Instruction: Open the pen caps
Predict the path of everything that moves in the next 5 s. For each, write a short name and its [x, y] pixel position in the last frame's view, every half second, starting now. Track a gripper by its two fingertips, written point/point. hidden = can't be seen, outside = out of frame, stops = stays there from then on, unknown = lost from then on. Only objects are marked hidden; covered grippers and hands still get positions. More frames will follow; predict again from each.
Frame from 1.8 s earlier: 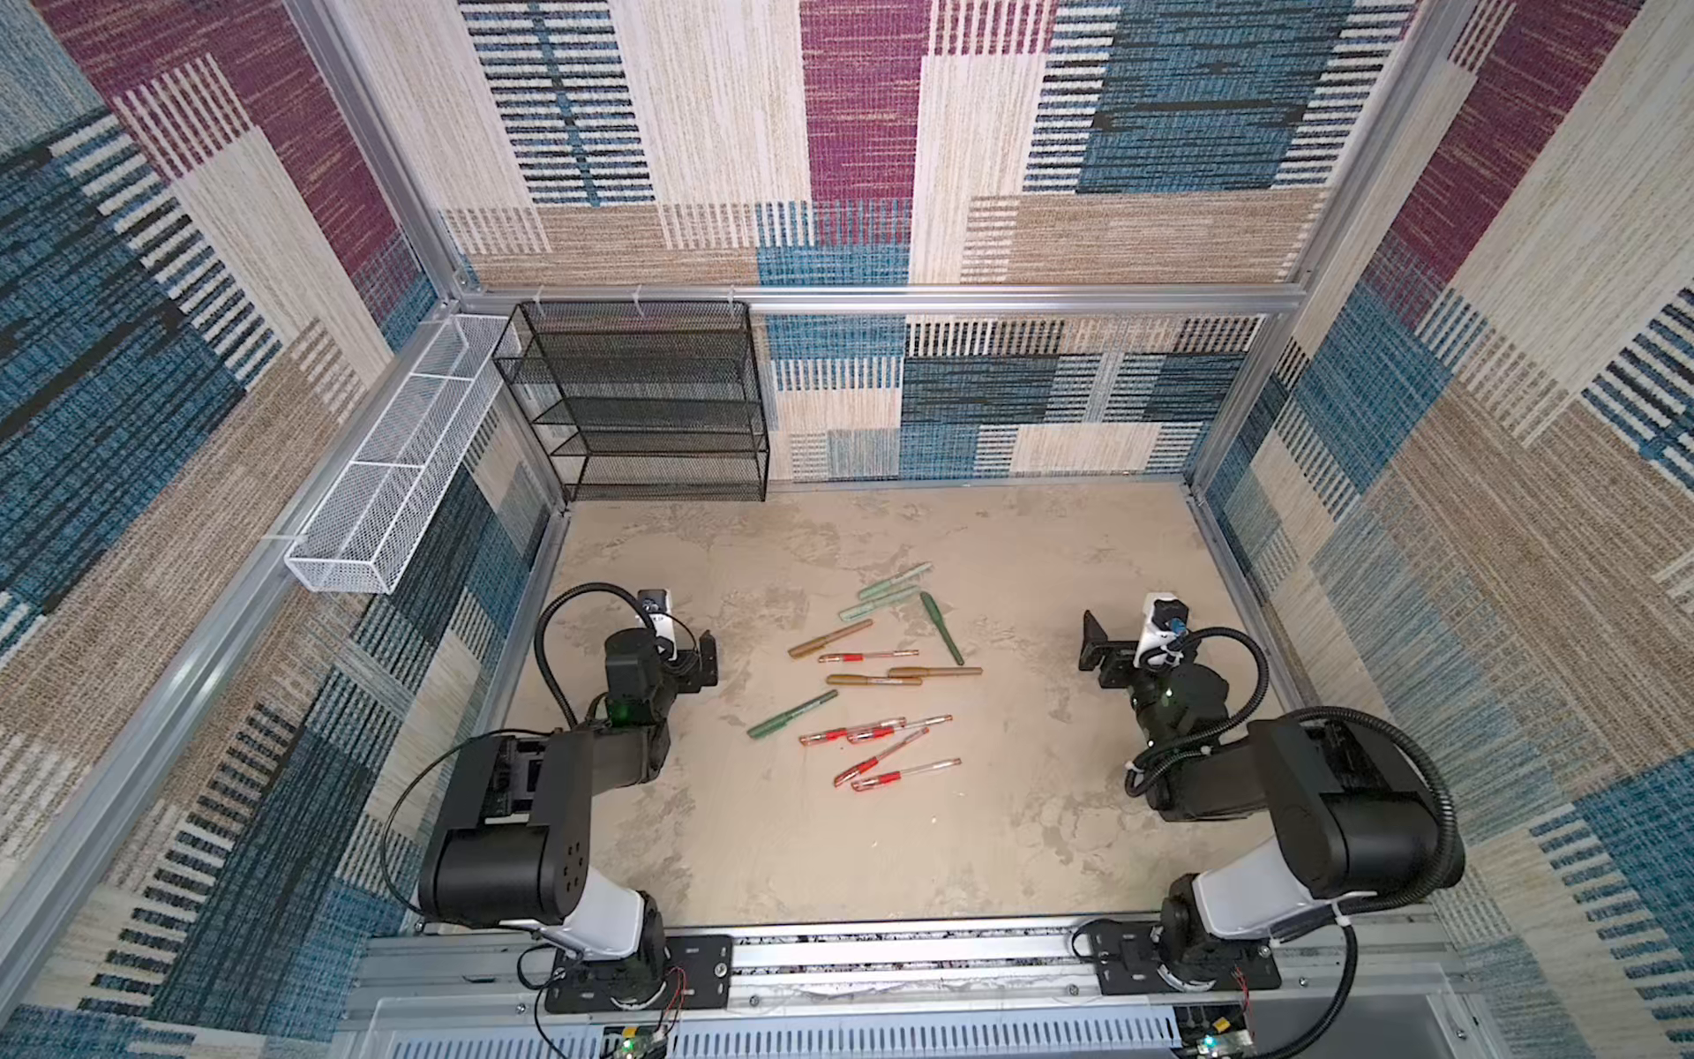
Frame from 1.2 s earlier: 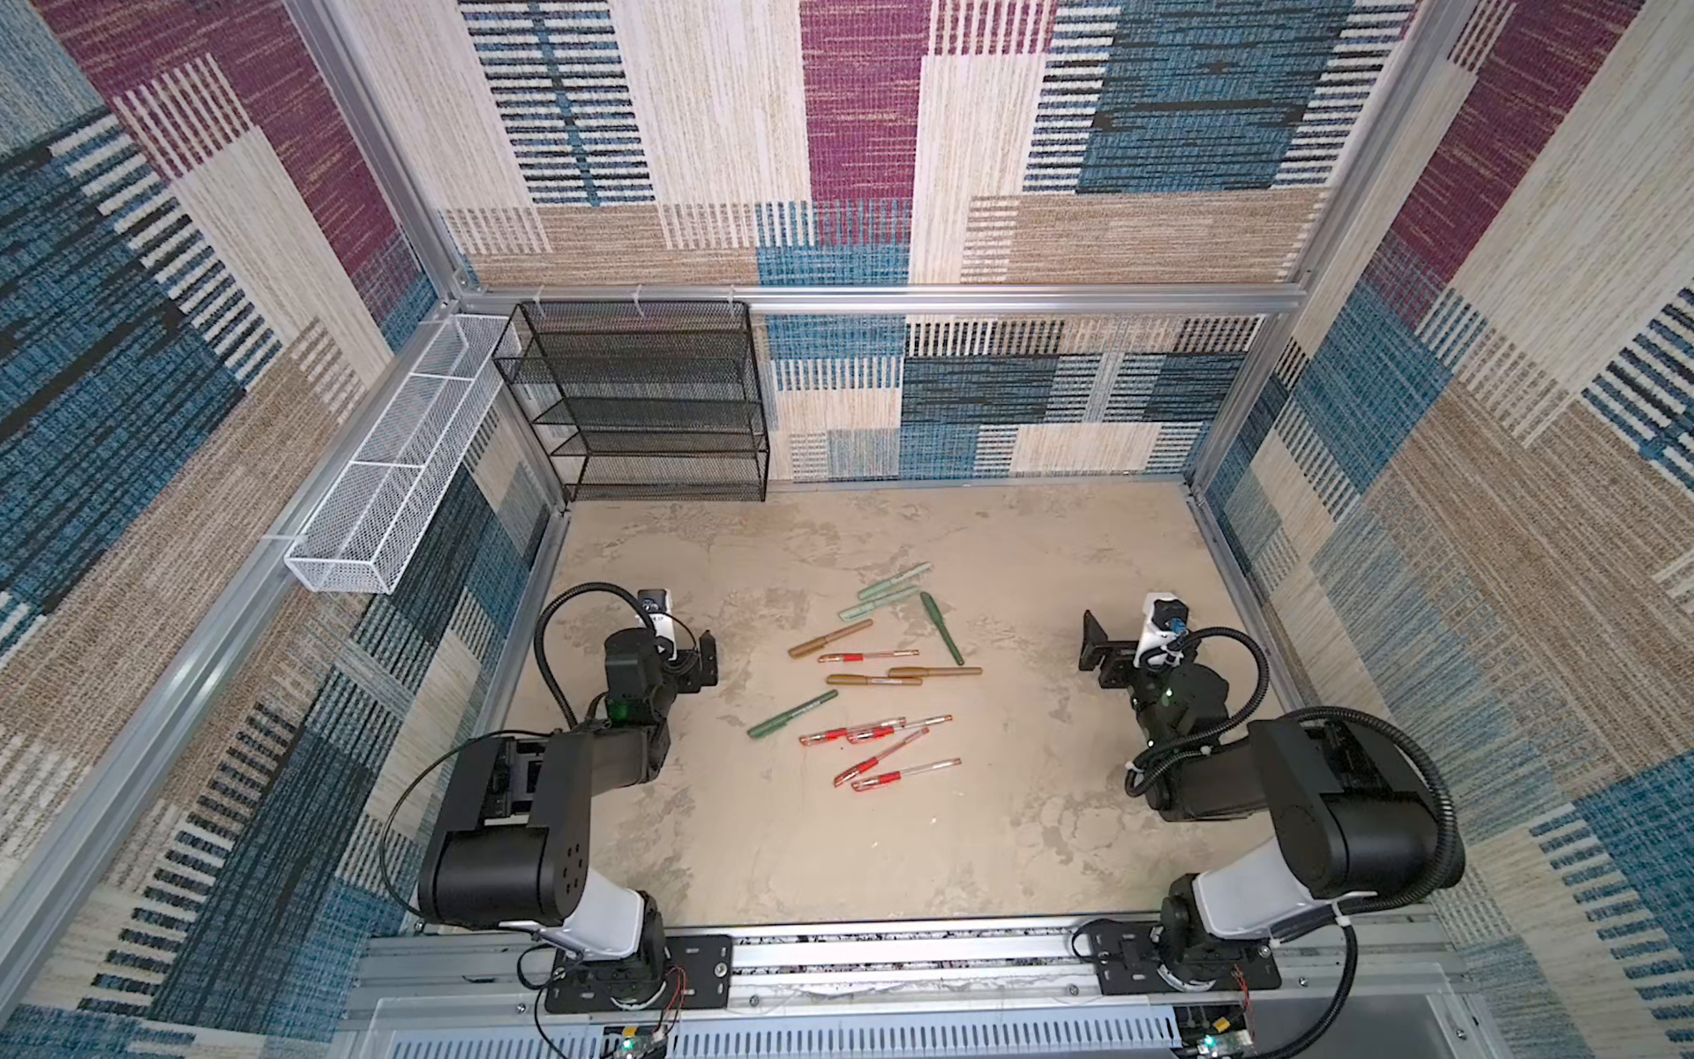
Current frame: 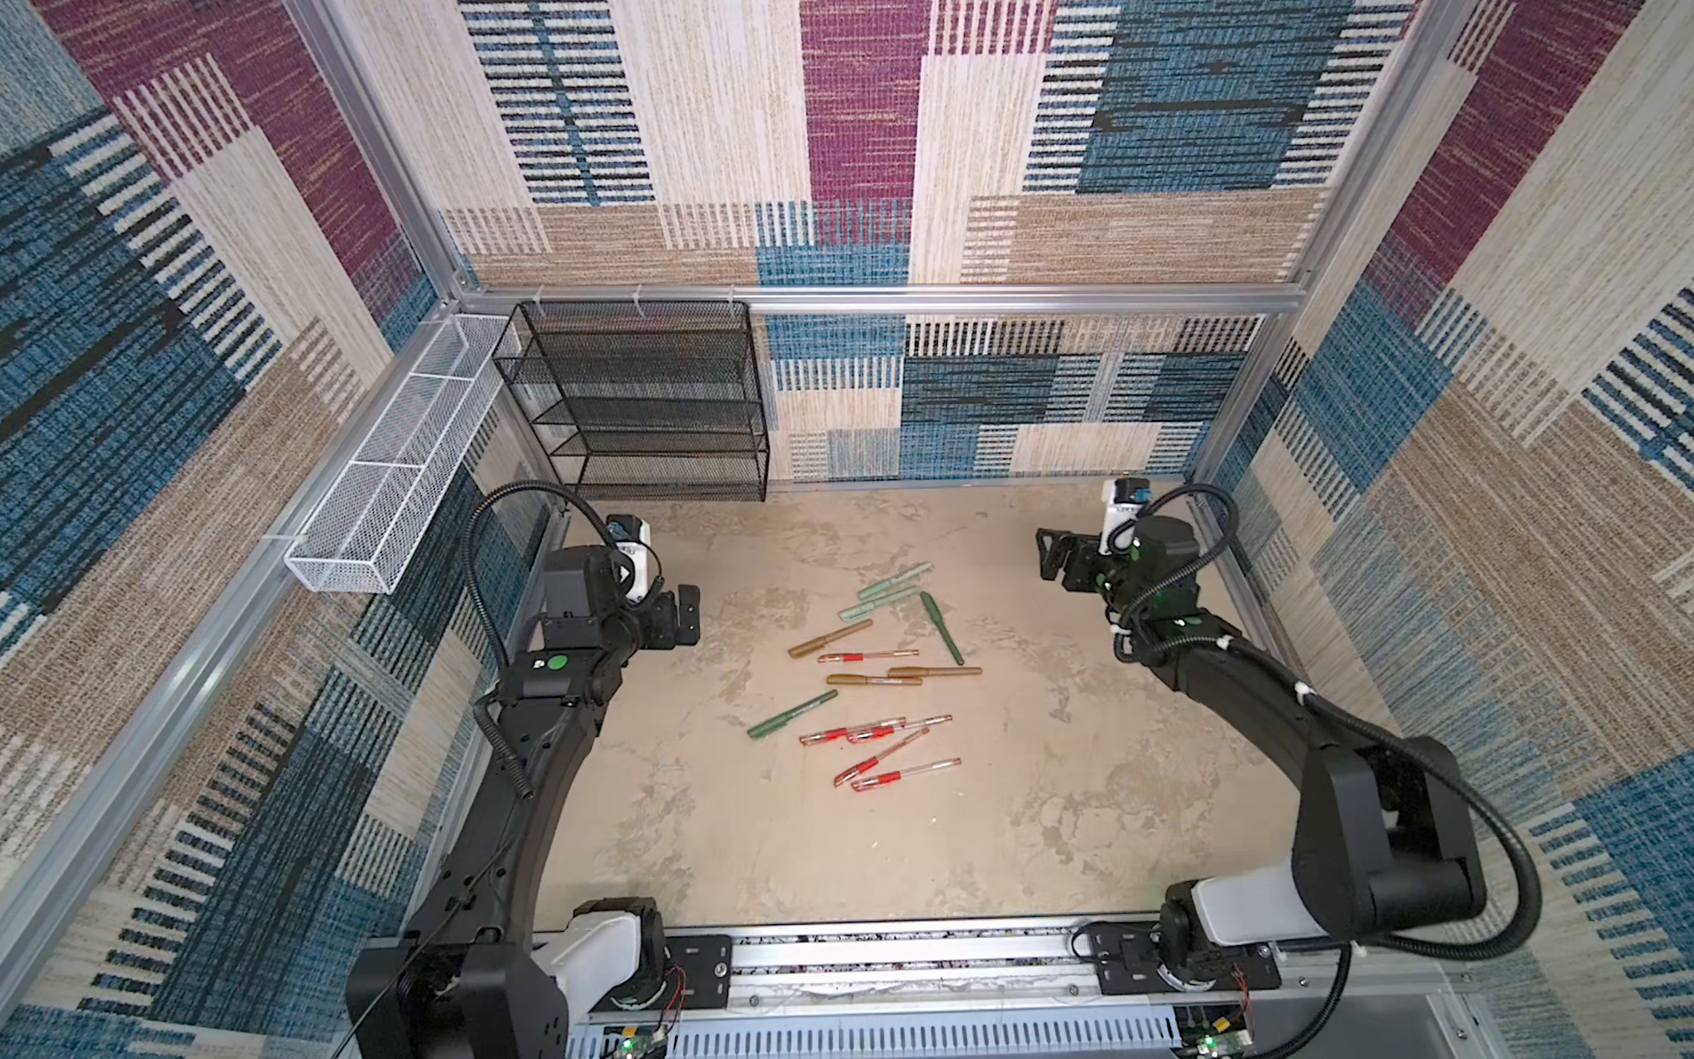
dark green pen: [945, 633] [945, 633] [946, 633] [949, 630] [934, 611] [847, 574] [815, 581] [806, 589] [804, 600] [802, 616] [802, 626]
dark green pen cap: [932, 609] [932, 609] [933, 609] [936, 606] [923, 584] [837, 545] [807, 551] [798, 558] [796, 568] [794, 585] [794, 594]
robot's left gripper: [622, 592]/[695, 594] [634, 605]/[706, 607] [635, 605]/[706, 608] [639, 601]/[710, 605] [677, 591]/[742, 601] [760, 558]/[811, 563] [787, 564]/[820, 559] [804, 548]/[806, 548] [799, 554]/[804, 553] [792, 571]/[798, 570] [790, 588]/[796, 586]
robot's right gripper: [1040, 533]/[1097, 537] [938, 590]/[978, 587] [937, 627]/[959, 623] [945, 633]/[954, 631] [937, 600]/[943, 599] [844, 584]/[850, 582] [808, 589]/[814, 587] [801, 591]/[808, 589] [795, 593]/[800, 591] [793, 620]/[799, 618] [796, 639]/[801, 637]

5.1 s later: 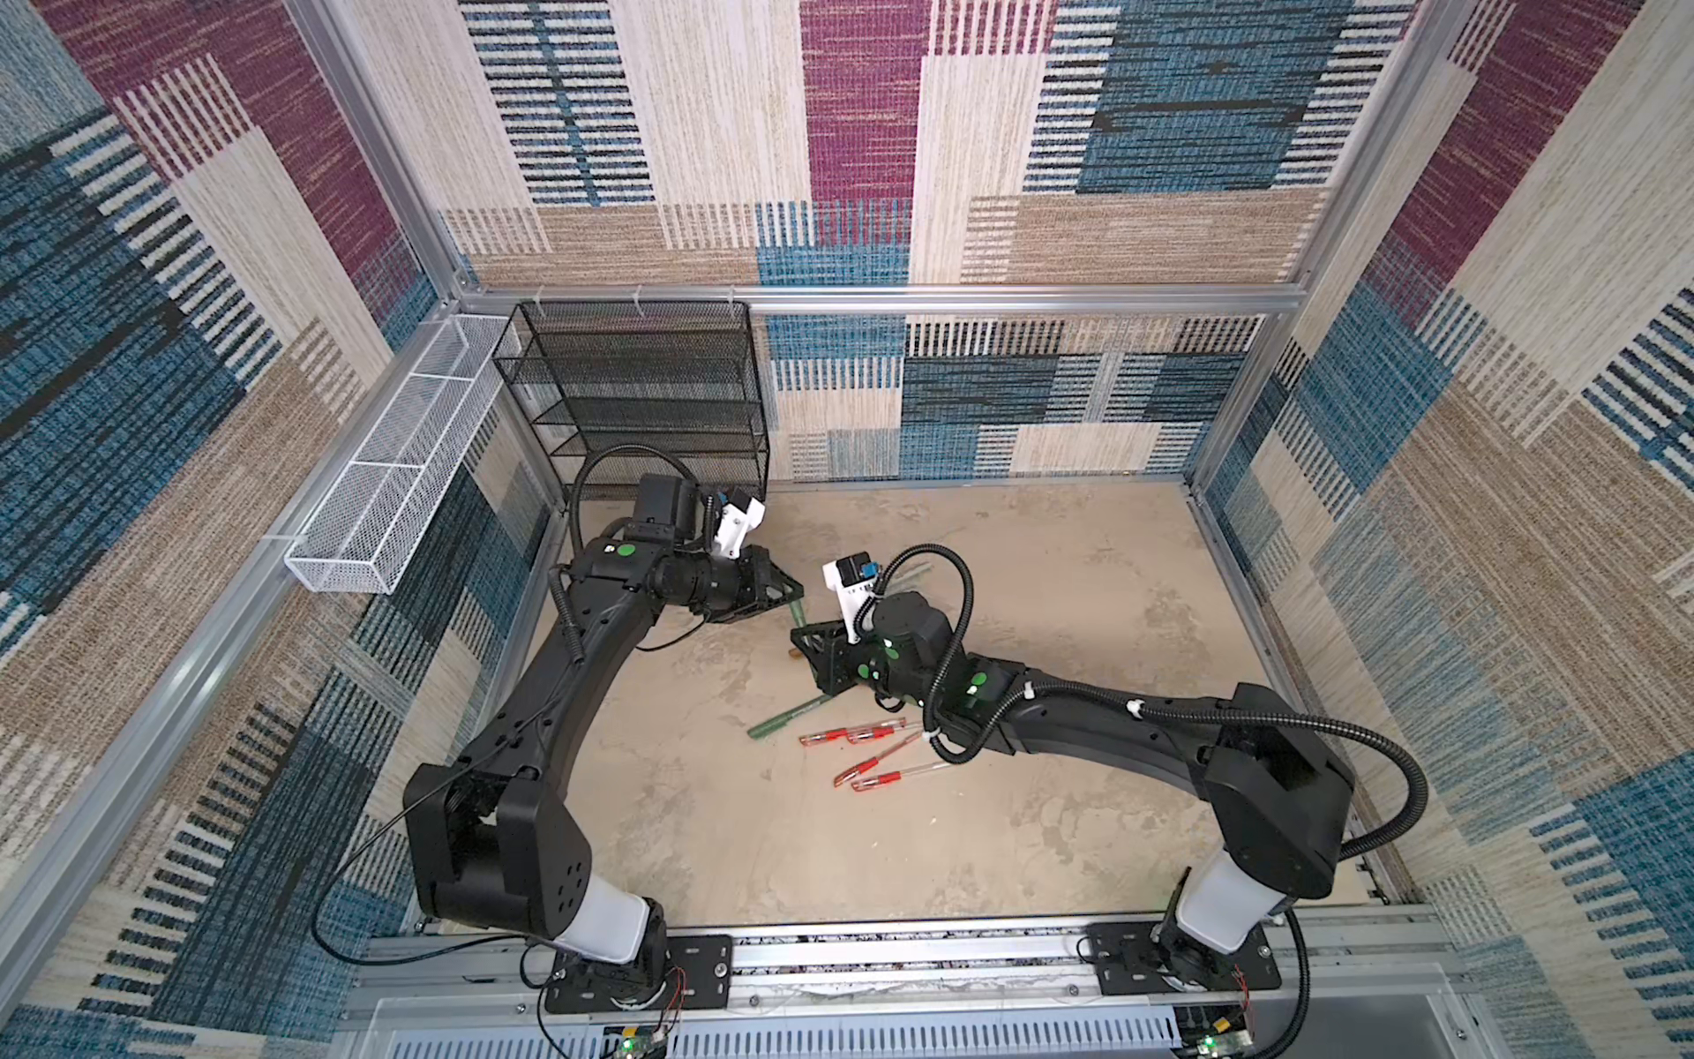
dark green pen: [802, 627] [836, 691] [918, 622] [985, 606] [993, 622] [999, 621] [1013, 594] stops
dark green pen cap: [794, 596] [752, 553] hidden [672, 604] [666, 615] [660, 619] [659, 620] hidden hidden hidden hidden
robot's left gripper: [789, 589]/[795, 586] [749, 545]/[756, 543] [674, 574]/[683, 573] [670, 605]/[677, 604] [664, 617]/[672, 618] [651, 618]/[679, 619] [632, 600]/[681, 601] [633, 610]/[703, 612] stops
robot's right gripper: [796, 640]/[802, 638] [831, 692]/[837, 690] [911, 624]/[917, 623] [975, 611]/[982, 610] [986, 631]/[993, 631] [993, 628]/[999, 628] [1004, 595]/[1011, 595] [1022, 575]/[1028, 575] [1017, 586]/[1023, 586] stops

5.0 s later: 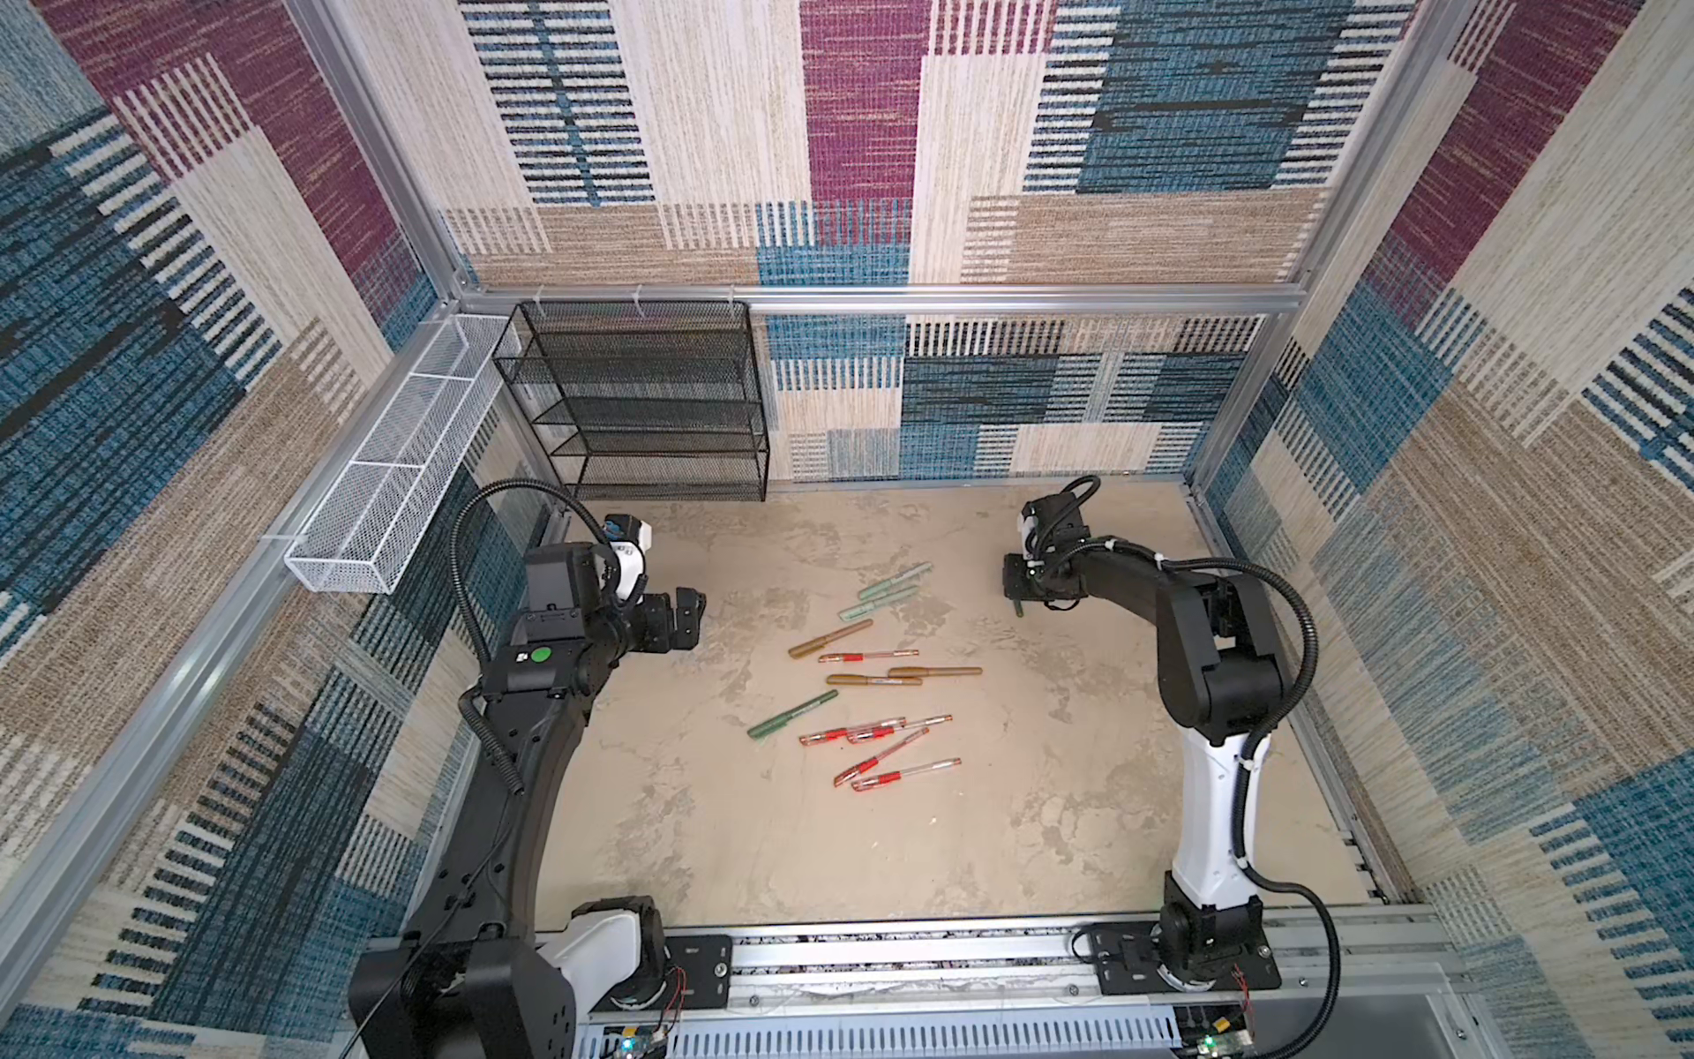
dark green pen: [797, 710] [797, 710] [797, 710] [797, 710] [797, 710] [795, 706] [794, 702] [792, 682] [789, 654] [776, 643] [767, 639]
dark green pen cap: [768, 725] [768, 725] [768, 725] [768, 725] [768, 725] [765, 716] [762, 702] [763, 668] [765, 630] [758, 611] [753, 607]
robot's left gripper: [632, 597]/[702, 600] [632, 599]/[702, 602] [626, 603]/[696, 602] [618, 604]/[688, 602] [618, 604]/[688, 601] [618, 605]/[688, 602] [619, 607]/[688, 604] [619, 609]/[688, 605] [637, 602]/[701, 594] [717, 591]/[760, 583] [742, 589]/[762, 583]
robot's right gripper: [1010, 584]/[1022, 585] [1010, 574]/[1028, 575] [921, 597]/[949, 585] [822, 660]/[837, 629] [797, 708]/[806, 679] [805, 715]/[814, 689] [801, 708]/[804, 697] [792, 692]/[795, 687] [788, 665]/[792, 661] [775, 644]/[779, 641] [763, 640]/[768, 638]

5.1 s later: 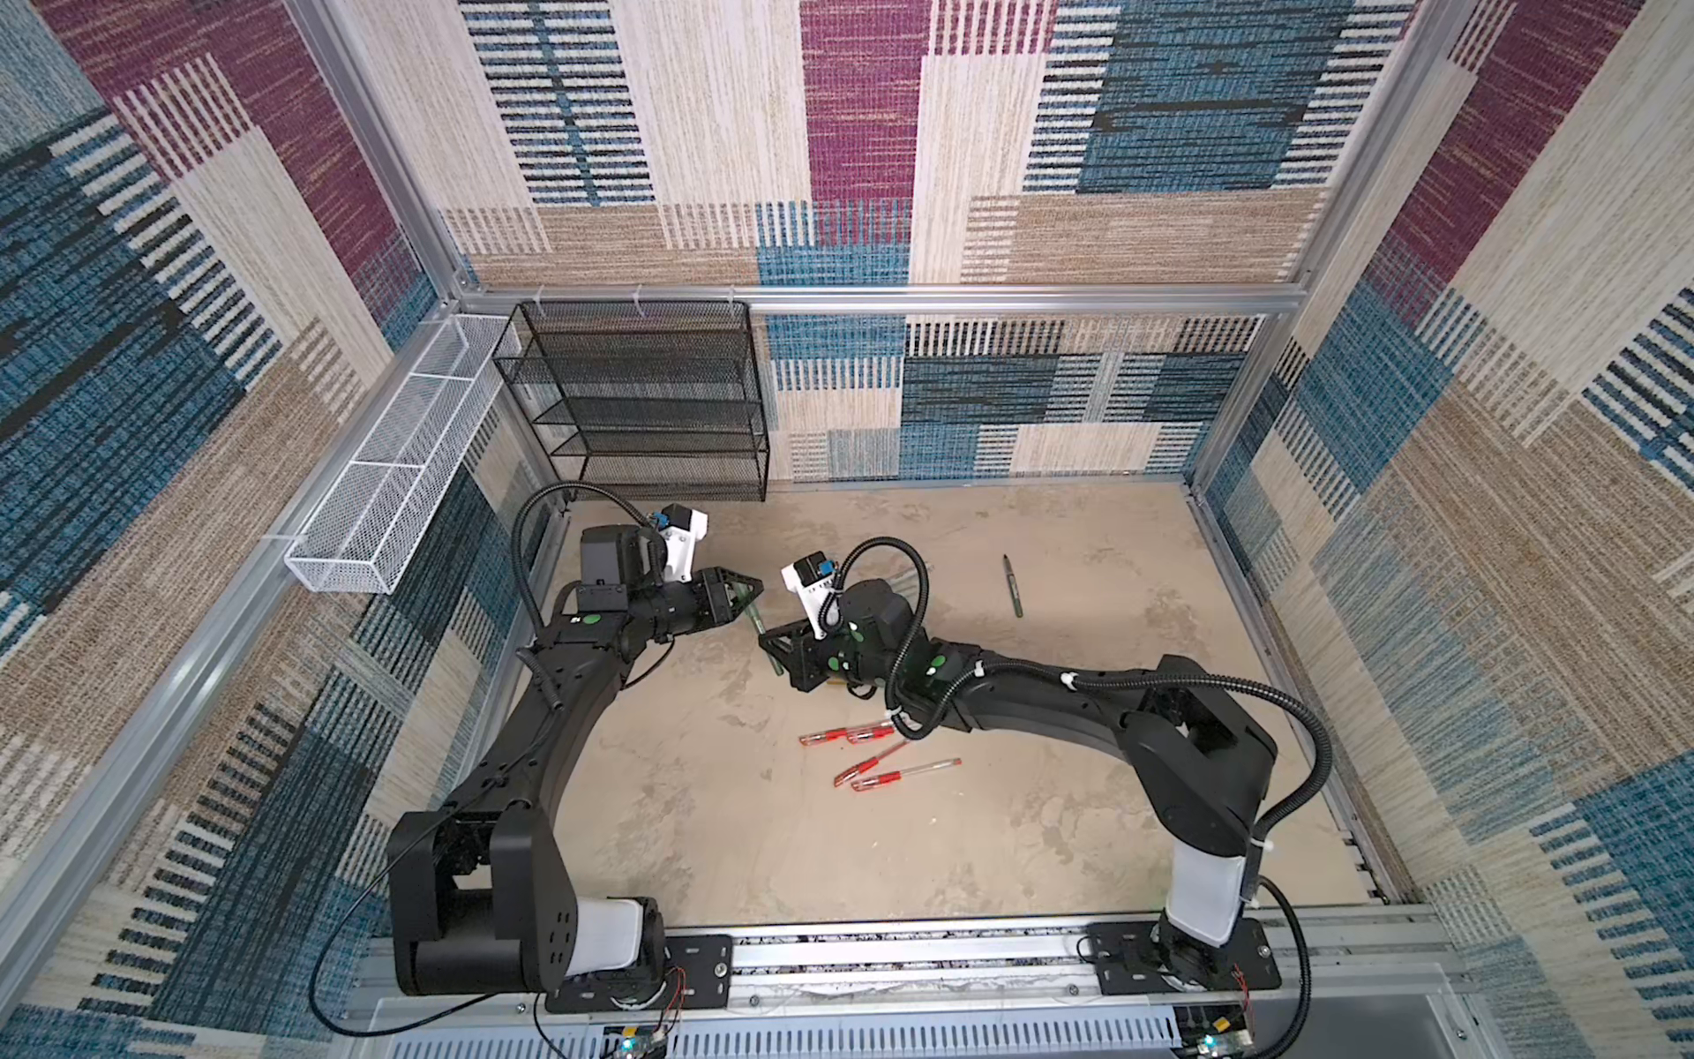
dark green pen: [765, 638] [761, 639] [760, 645] [767, 661] [792, 697] [852, 658] [938, 635] [966, 634] [979, 631] [993, 628] [1022, 592]
dark green pen cap: [752, 606] [751, 607] [749, 613] [742, 616] [708, 588] [691, 591] [682, 608] [679, 617] [681, 618] [682, 619] hidden
robot's left gripper: [746, 589]/[760, 585] [750, 590]/[755, 588] [748, 592]/[753, 591] [746, 609]/[751, 607] [708, 574]/[714, 572] [697, 575]/[704, 574] [683, 607]/[690, 607] [672, 618]/[680, 619] [676, 618]/[686, 619] [669, 603]/[695, 606] [662, 601]/[719, 606]
robot's right gripper: [761, 640]/[766, 637] [755, 643]/[766, 637] [750, 636]/[754, 633] [757, 658]/[761, 656] [790, 712]/[794, 709] [839, 657]/[843, 655] [940, 636]/[945, 635] [961, 643]/[966, 643] [972, 648]/[978, 647] [983, 635]/[988, 635] [1010, 592]/[1016, 592]

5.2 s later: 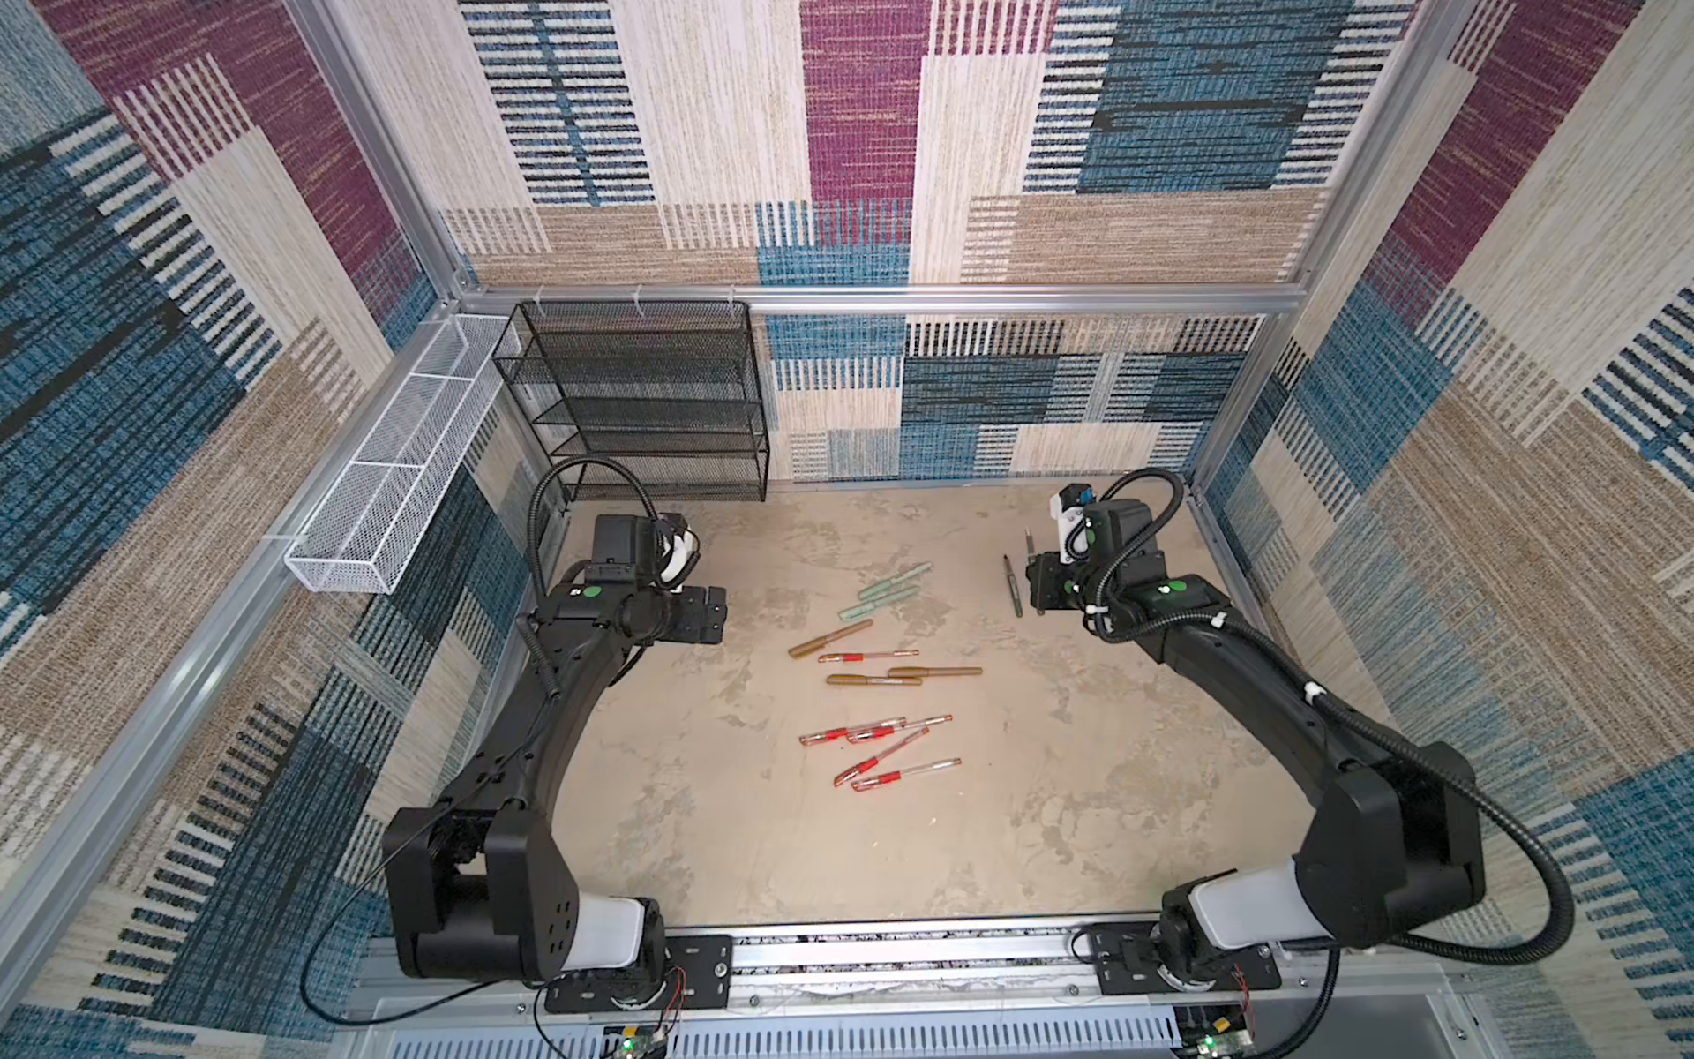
robot's right gripper: [1028, 571]/[1034, 571] [1049, 556]/[1055, 556] [1031, 574]/[1036, 574] [1027, 585]/[1032, 586] [1024, 586]/[1037, 587] [978, 550]/[1005, 548] [897, 591]/[921, 577] [877, 596]/[898, 581] [886, 612]/[904, 598] [885, 616]/[895, 607] [883, 610]/[887, 607]

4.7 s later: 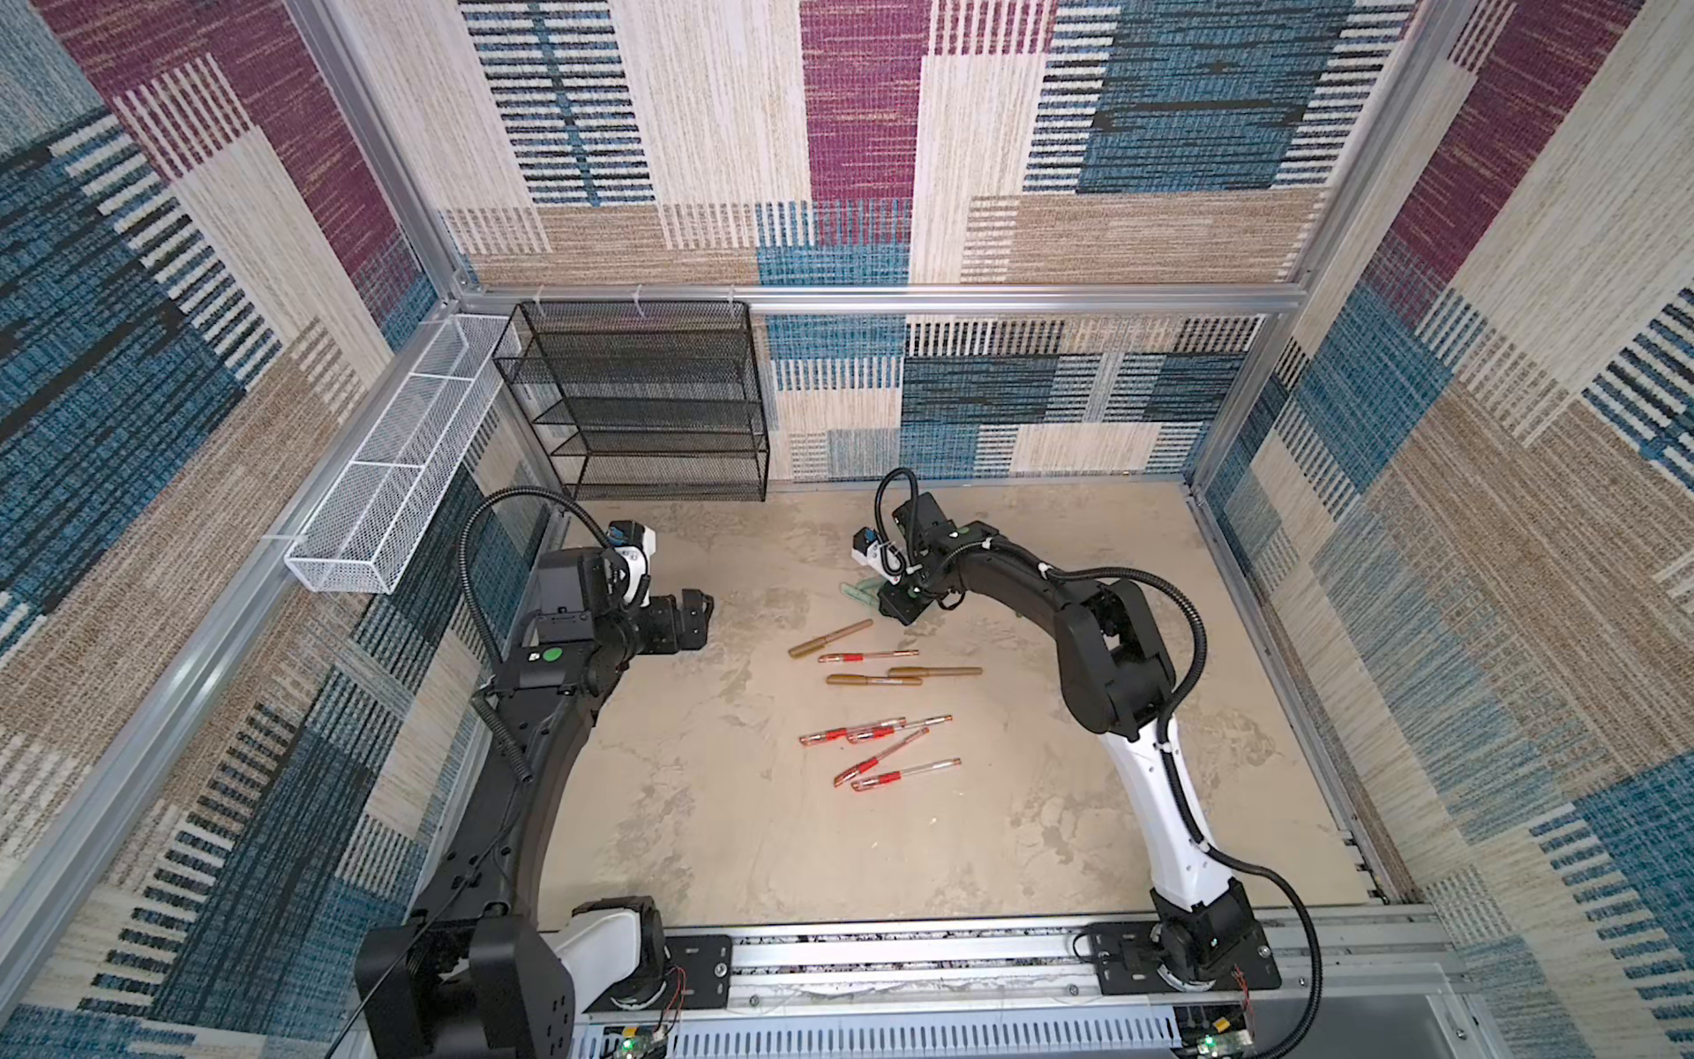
light green pen: [887, 606] [887, 606] [879, 606] [866, 614] [852, 622] [841, 628] [834, 626] [829, 634] [850, 678] [902, 650] [966, 630]
light green pen cap: [860, 596] [860, 593] [855, 585] [847, 588] [839, 590] [828, 595] [823, 593] [817, 597] [777, 567] hidden [715, 609]
robot's left gripper: [642, 604]/[710, 602] [644, 604]/[711, 602] [684, 601]/[739, 595] [741, 566]/[776, 549] [815, 578]/[837, 567] [832, 579]/[836, 577] [830, 580]/[833, 578] [823, 582]/[827, 581] [776, 542]/[782, 542] [738, 583]/[745, 583] [718, 602]/[725, 603]
robot's right gripper: [883, 613]/[889, 607] [884, 611]/[887, 608] [879, 613]/[883, 610] [868, 611]/[872, 609] [849, 620]/[853, 619] [837, 627]/[840, 625] [826, 624]/[836, 620] [824, 631]/[828, 629] [845, 691]/[849, 689] [883, 651]/[888, 650] [966, 643]/[971, 643]

